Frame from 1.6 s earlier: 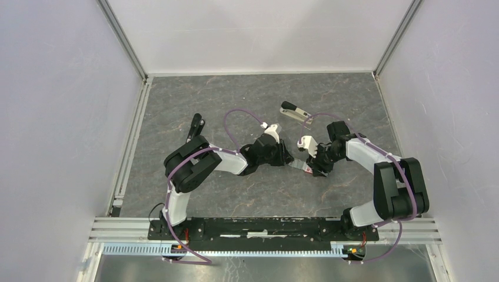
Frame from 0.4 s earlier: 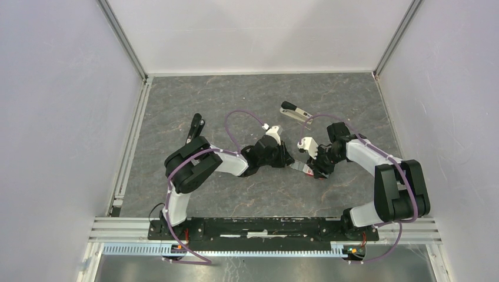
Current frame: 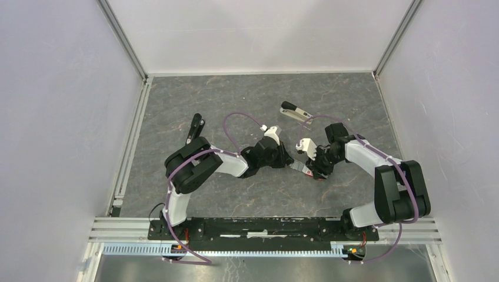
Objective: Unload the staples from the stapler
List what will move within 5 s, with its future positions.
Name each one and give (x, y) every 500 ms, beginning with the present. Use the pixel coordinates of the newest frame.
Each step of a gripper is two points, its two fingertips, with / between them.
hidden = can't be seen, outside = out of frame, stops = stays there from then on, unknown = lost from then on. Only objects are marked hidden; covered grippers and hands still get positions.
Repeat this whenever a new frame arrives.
robot's right gripper: (313, 177)/(315, 169) (314, 180)/(315, 170) (313, 179)/(315, 170) (313, 180)/(315, 171) (313, 181)/(314, 172) (311, 180)/(313, 171) (309, 179)/(311, 167) (304, 180)/(305, 169) (304, 177)/(304, 170) (304, 178)/(305, 165) (316, 185)/(316, 169)

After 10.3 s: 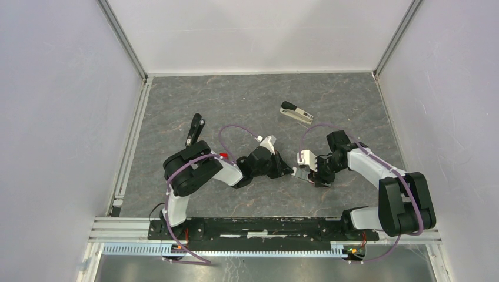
robot's right gripper: (314, 185)/(314, 174) (315, 186)/(315, 175) (314, 185)/(315, 176) (313, 182)/(314, 174) (313, 180)/(312, 170) (313, 180)/(312, 170) (311, 177)/(311, 167) (314, 170)/(316, 155) (326, 163)/(338, 156) (322, 174)/(330, 170) (321, 173)/(326, 172)

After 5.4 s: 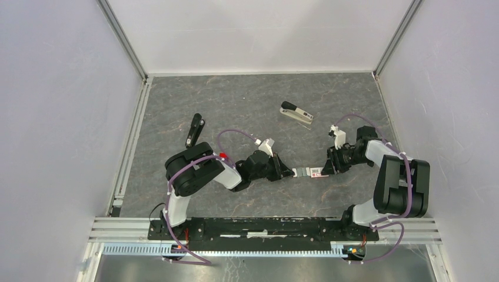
red and white staple box sleeve: (319, 172) (319, 171) (319, 170) (321, 169) (323, 168) (322, 169) (321, 169) (320, 162) (317, 143) (304, 154) (291, 168)
robot's left gripper: (293, 174)/(294, 173) (293, 174)/(294, 174) (293, 174)/(295, 174) (294, 174)/(295, 174) (294, 174)/(295, 174) (294, 174)/(295, 174) (291, 171)/(296, 170) (286, 163)/(292, 162) (286, 149)/(293, 156) (266, 143)/(274, 166) (275, 162)/(279, 185)
robot's right gripper: (322, 172)/(326, 170) (322, 170)/(325, 169) (321, 169)/(326, 168) (322, 168)/(329, 167) (325, 166)/(332, 164) (327, 164)/(332, 162) (327, 164)/(328, 164) (325, 159)/(325, 159) (324, 139)/(324, 139) (302, 155)/(302, 155) (295, 169)/(295, 169)

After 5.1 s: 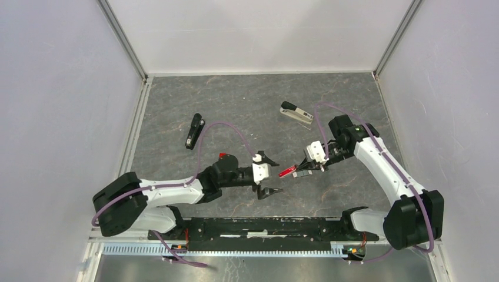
red and white staple box sleeve: (288, 171) (286, 170) (285, 169) (287, 164) hidden hidden hidden (314, 154) stops
robot's left gripper: (279, 166)/(283, 188) (280, 164)/(286, 180) (280, 164)/(285, 176) (274, 156)/(285, 177) (256, 155)/(271, 172) (253, 154)/(268, 171) (252, 153)/(267, 170) (255, 155)/(270, 169) (265, 161)/(279, 173) (269, 158)/(283, 168) (270, 153)/(284, 164)
robot's right gripper: (295, 169)/(295, 169) (292, 169)/(292, 169) (290, 170)/(290, 170) (293, 164)/(293, 164) (312, 145)/(312, 145) (316, 150)/(316, 150) (310, 161)/(311, 156) (318, 154)/(322, 147) (320, 139)/(326, 133) (314, 138)/(320, 131) (316, 144)/(322, 137)

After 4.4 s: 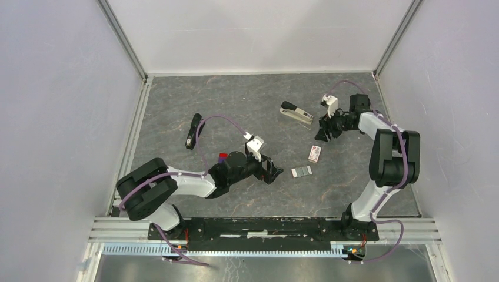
red and white staple box sleeve: (314, 153) (314, 153) (314, 157) (314, 157) (314, 157) (316, 158) (319, 163) (321, 167) stops
robot's left gripper: (268, 158)/(282, 169) (270, 153)/(284, 164) (270, 152)/(284, 162) (274, 156)/(287, 166) (272, 162)/(284, 172) (270, 162)/(282, 173) (269, 163)/(281, 173) (272, 161)/(284, 172) (282, 167)/(291, 172) (286, 172)/(292, 172) (289, 171)/(293, 171)
robot's right gripper: (315, 138)/(322, 131) (315, 141)/(321, 134) (321, 148)/(328, 141) (323, 152)/(331, 143) (304, 139)/(305, 135) (309, 146)/(310, 143) (316, 157)/(317, 154) (318, 162)/(319, 158) (327, 152)/(333, 146) (329, 164)/(335, 160) (334, 159)/(338, 157)

